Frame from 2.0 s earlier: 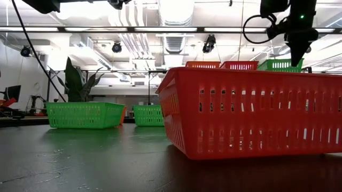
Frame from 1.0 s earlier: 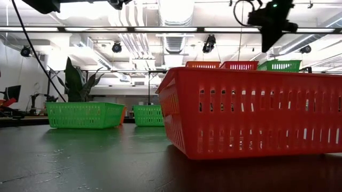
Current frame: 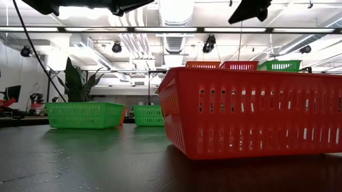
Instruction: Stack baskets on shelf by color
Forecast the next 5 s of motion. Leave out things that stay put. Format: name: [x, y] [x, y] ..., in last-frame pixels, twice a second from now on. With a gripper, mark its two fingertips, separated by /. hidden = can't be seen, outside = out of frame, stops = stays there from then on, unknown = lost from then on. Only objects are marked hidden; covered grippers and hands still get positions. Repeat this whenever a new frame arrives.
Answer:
green plastic basket: [153, 115] [153, 115] [153, 115] [153, 115] [154, 109] [155, 99] [156, 89] [187, 23] [198, 16] [189, 40] [178, 60]
left gripper: [157, 0]/[155, 1] [165, 16]/[165, 20] [159, 55]/[157, 56] [150, 91]/[150, 89] [151, 95]/[152, 93] [155, 88]/[155, 86] [159, 81]/[158, 78] outside [200, 10]/[198, 8] [192, 29]/[191, 26] [182, 53]/[181, 51]
right gripper: [230, 23]/[228, 21] [240, 23]/[240, 21] [263, 9]/[263, 7] [271, 6]/[272, 4] [273, 5]/[273, 3] [274, 3]/[274, 1] [275, 1]/[275, 0] outside outside outside [232, 22]/[236, 19]

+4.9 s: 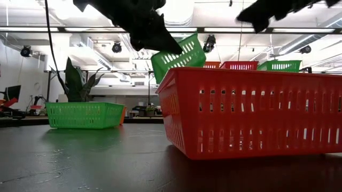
green plastic basket: [178, 60] [178, 61] [178, 62] [176, 62] [177, 57] [192, 33] [220, 20] [254, 27] [266, 39] [268, 47] [268, 50]
right gripper: [236, 20]/[241, 18] [215, 31]/[217, 27] [194, 43]/[192, 36] [185, 51]/[184, 45] [189, 52]/[188, 48] [206, 29]/[206, 26] [232, 16]/[231, 14] [263, 23]/[262, 21] [276, 35]/[275, 33] [280, 44]/[280, 42] [280, 48]/[280, 46]

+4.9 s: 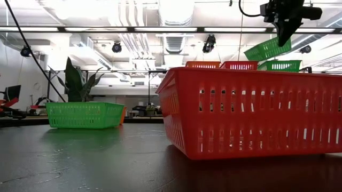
green plastic basket: [268, 50] [266, 53] [267, 50] [270, 53] [269, 56] [273, 57] [274, 57] [274, 59] [274, 59] [275, 63] [276, 68]
right gripper: [281, 47]/[280, 45] [278, 51]/[278, 49] [281, 46]/[281, 44] [284, 49]/[283, 47] [282, 52]/[281, 50] [283, 51]/[281, 49] [283, 49]/[279, 46] [283, 50]/[278, 47] [282, 50]/[278, 47] [278, 50]/[275, 49] [274, 50]/[273, 50]

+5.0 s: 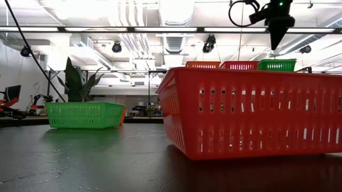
red plastic basket: [254, 113] [254, 113] [254, 113] [254, 113] [254, 113] [254, 113] [254, 113] [254, 113] [254, 113] [245, 93] [237, 73]
left gripper: outside outside outside outside [167, 4]/[166, 7] [161, 18]/[163, 10] [157, 13]/[165, 4] [158, 31]/[173, 29] [160, 76]/[183, 76] [173, 60]/[189, 58] [185, 44]/[195, 40]
right gripper: [274, 50]/[273, 50] [271, 61]/[270, 60] [274, 60]/[273, 60] [264, 42]/[262, 41] [251, 26]/[249, 24] [241, 23]/[240, 20] [243, 25]/[243, 22] [247, 24]/[247, 21] [248, 22]/[248, 19] [251, 21]/[251, 18] [254, 20]/[254, 17]

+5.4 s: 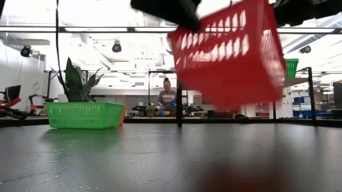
red plastic basket: [230, 57] [231, 8] [227, 21] [228, 32] [228, 40] [227, 46] [227, 51] [229, 55] [240, 60] stops
left gripper: [196, 31]/[199, 26] outside [224, 15]/[222, 12] [228, 24]/[226, 22] [228, 34]/[226, 31] [229, 39]/[226, 36] [230, 41]/[227, 40] [232, 42]/[230, 32] [234, 37]/[234, 18] [236, 15]/[231, 14] [198, 0]/[193, 0]
right gripper: [256, 19]/[256, 16] outside outside outside outside outside outside outside outside outside [258, 4]/[258, 1]

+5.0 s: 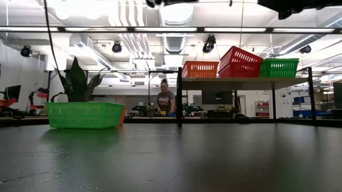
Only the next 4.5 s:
red plastic basket: [240, 60] [240, 60] [240, 60] [240, 60] [240, 61] [240, 62] [240, 68] stops
left gripper: [198, 0]/[193, 0] [190, 0]/[186, 0] [183, 0]/[179, 0] [175, 0]/[172, 0] [175, 0]/[172, 0] [175, 0]/[172, 0] [175, 0]/[172, 0] [182, 2]/[180, 0] [158, 59]/[155, 57] [126, 85]/[130, 83]
right gripper: [258, 4]/[258, 1] [243, 18]/[243, 16] [228, 32]/[228, 30] [214, 46]/[213, 45] [213, 51]/[212, 49] [212, 55]/[211, 54] [216, 39]/[215, 37] [238, 36]/[237, 35] [250, 26]/[248, 25] [249, 19]/[247, 18]

